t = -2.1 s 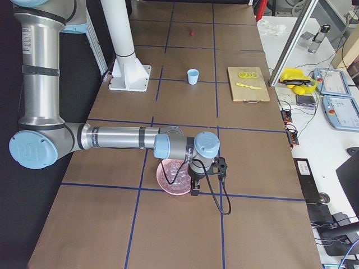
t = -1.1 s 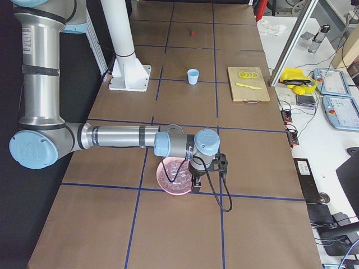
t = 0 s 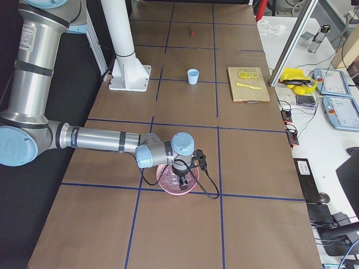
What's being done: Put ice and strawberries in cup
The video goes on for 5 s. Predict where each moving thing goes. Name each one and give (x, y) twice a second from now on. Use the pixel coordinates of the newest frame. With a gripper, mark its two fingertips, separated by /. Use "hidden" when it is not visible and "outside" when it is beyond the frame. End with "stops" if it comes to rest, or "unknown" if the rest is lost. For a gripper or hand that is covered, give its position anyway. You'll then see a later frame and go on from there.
clear ice cube: (178, 187) (178, 187) (178, 187) (178, 187) (178, 187) (178, 187) (180, 183) (188, 156) (196, 129) (200, 103) (198, 77)
left gripper: (181, 189)/(187, 189) (179, 189)/(185, 188) (176, 189)/(182, 188) (175, 188)/(181, 188) (175, 188)/(181, 188) (176, 188)/(181, 187) (178, 184)/(183, 183) (186, 157)/(190, 156) (194, 130)/(198, 129) (198, 103)/(202, 103) (196, 77)/(199, 77)

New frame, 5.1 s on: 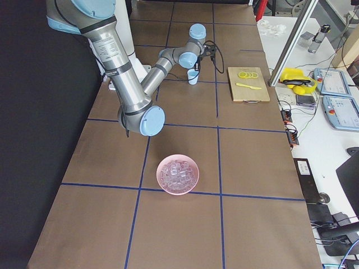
left gripper: (195, 70)/(199, 70) (194, 71)/(197, 71) (192, 72)/(195, 72) (194, 76)/(197, 76) (197, 87)/(200, 87) (189, 128)/(193, 128) (180, 162)/(185, 162) (175, 179)/(180, 179) stops

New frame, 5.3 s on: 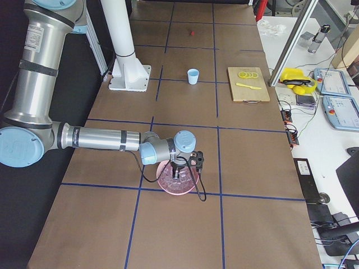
clear ice cube: (176, 179) (179, 162) (183, 145) (185, 119) (188, 92) (191, 64) (191, 67) (191, 69) hidden hidden hidden
left gripper: (174, 179)/(178, 179) (177, 162)/(182, 162) (180, 145)/(185, 145) (183, 119)/(188, 120) (186, 91)/(190, 93) (188, 63)/(193, 65) (188, 66)/(193, 68) (189, 71)/(193, 73) (191, 77)/(195, 79) (193, 87)/(197, 89) (190, 117)/(195, 118)

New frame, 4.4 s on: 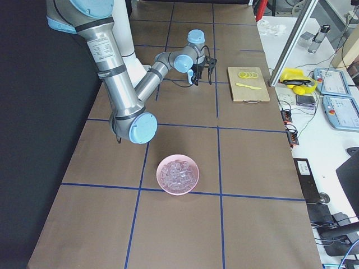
clear ice cube: (186, 180) (186, 180) (186, 180) (186, 180) (186, 180) (186, 180) (185, 180) (185, 179) (190, 157) (197, 115) (199, 83)
left gripper: (193, 83)/(197, 85) (191, 113)/(195, 114) (188, 143)/(193, 143) (186, 173)/(191, 172) (185, 178)/(190, 177) (184, 182)/(189, 181) (183, 181)/(188, 180) (182, 180)/(187, 179) (187, 159)/(192, 158) (195, 117)/(199, 115) (196, 85)/(200, 83)

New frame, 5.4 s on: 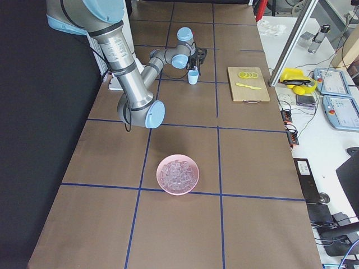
red strawberry: hidden hidden hidden hidden (192, 33) (192, 33) (192, 33) (193, 42) (194, 53) (195, 62) hidden
left gripper: (193, 69)/(197, 68) (193, 71)/(197, 71) (193, 73)/(198, 74) (194, 76)/(198, 77) (197, 97)/(201, 98) (197, 103)/(201, 104) (197, 106)/(201, 106) (199, 111)/(203, 111) (201, 116)/(205, 116) (203, 121)/(208, 121) (205, 123)/(209, 124)
right gripper: outside outside outside (196, 16)/(197, 15) (194, 32)/(195, 29) (193, 35)/(194, 32) (193, 35)/(194, 33) (194, 44)/(195, 42) (195, 54)/(196, 52) (197, 63)/(197, 61) (198, 62)/(199, 60)

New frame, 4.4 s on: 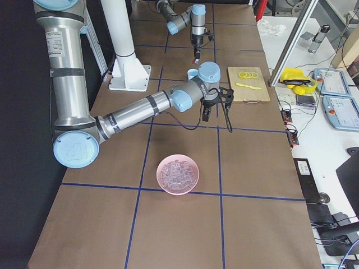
left gripper: (203, 120)/(208, 121) (204, 123)/(209, 123) (206, 125)/(210, 125) (209, 133)/(214, 134) (216, 162)/(222, 162) (214, 176)/(220, 175) (212, 187)/(218, 187) (207, 189)/(214, 188) (205, 188)/(212, 188) stops
right gripper: (196, 63)/(197, 61) (198, 63)/(199, 60) (200, 62)/(201, 59) (203, 54)/(204, 52) (211, 26)/(212, 24) outside outside outside outside outside outside

